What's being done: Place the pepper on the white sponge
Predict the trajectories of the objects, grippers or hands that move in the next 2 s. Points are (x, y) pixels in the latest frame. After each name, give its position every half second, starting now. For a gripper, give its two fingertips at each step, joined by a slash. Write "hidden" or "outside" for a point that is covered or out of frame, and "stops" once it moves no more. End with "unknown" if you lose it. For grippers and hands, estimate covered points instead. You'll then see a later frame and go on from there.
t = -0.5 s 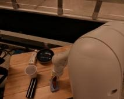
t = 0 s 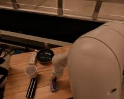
robot's right gripper: (54, 80)/(56, 81) (54, 81)/(57, 81) (55, 81)/(57, 81) (53, 81)/(58, 82) (51, 81)/(59, 83)

